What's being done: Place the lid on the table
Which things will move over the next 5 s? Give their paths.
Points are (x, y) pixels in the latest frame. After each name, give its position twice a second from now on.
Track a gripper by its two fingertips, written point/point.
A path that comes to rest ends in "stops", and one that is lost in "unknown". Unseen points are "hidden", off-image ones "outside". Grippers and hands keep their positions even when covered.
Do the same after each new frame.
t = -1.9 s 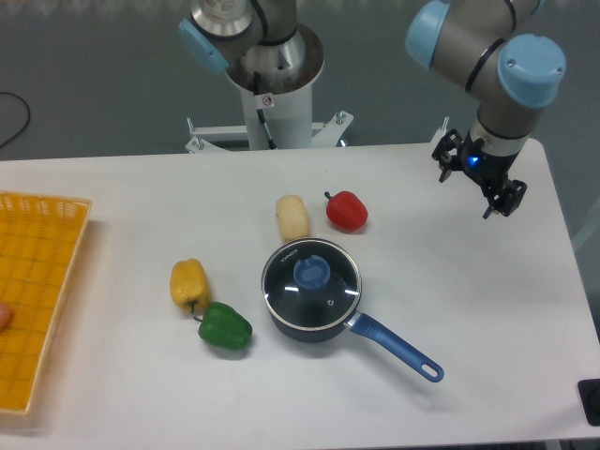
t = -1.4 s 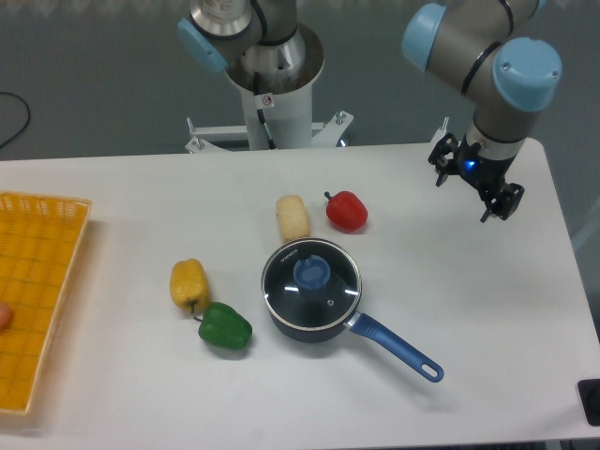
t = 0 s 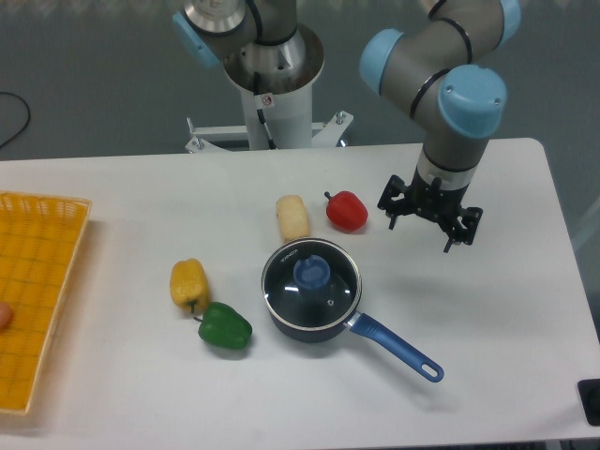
gripper: (442, 248)/(392, 227) (427, 255)/(376, 235) (408, 258)/(358, 236) (390, 260)/(341, 236) (352, 269)/(313, 236) (350, 269)/(317, 231) (351, 283)/(322, 241) (345, 290)/(316, 249) (340, 295)/(311, 254) (330, 295)/(299, 256) (324, 293)/(295, 253)

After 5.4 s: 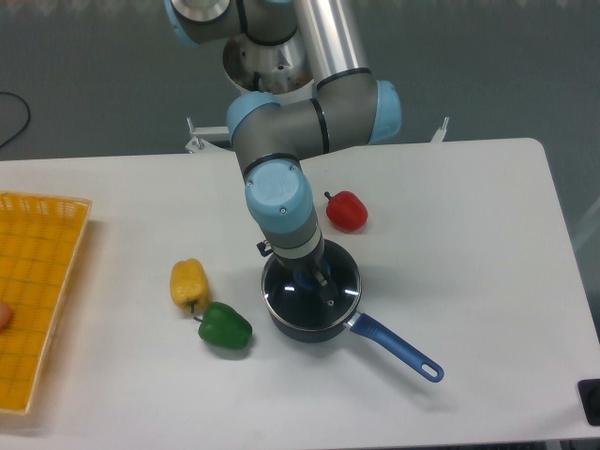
glass lid with blue knob: (311, 283) (310, 281) (312, 279) (317, 278) (322, 276) (326, 274) (328, 273) (337, 271) (369, 261) (410, 248) (434, 256)
gripper: (322, 291)/(294, 251) (324, 282)/(306, 257) (328, 280)/(311, 258) (333, 276)/(316, 255) (335, 276)/(318, 255) (342, 269)/(324, 249) (345, 270)/(327, 249) (350, 268)/(331, 248) (389, 254)/(368, 235) (431, 244)/(412, 224) (454, 252)/(434, 233)

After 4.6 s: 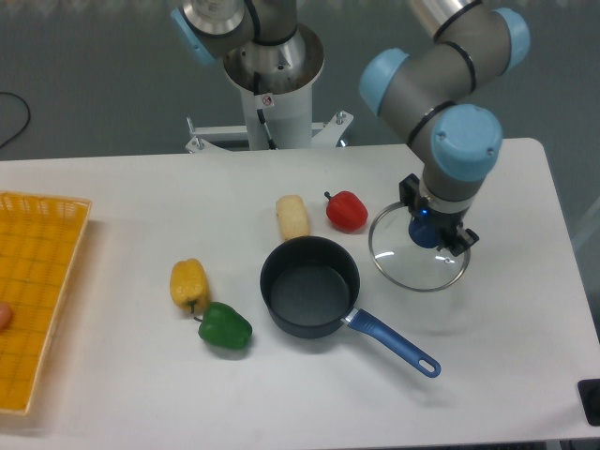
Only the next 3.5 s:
glass lid with blue knob: (419, 246) (438, 259) (441, 265) (434, 267) (430, 267) stops
gripper: (440, 242)/(421, 222) (458, 254)/(438, 235) (460, 262)/(441, 245) (452, 264)/(434, 247) (447, 266)/(429, 249) (449, 266)/(429, 247) stops

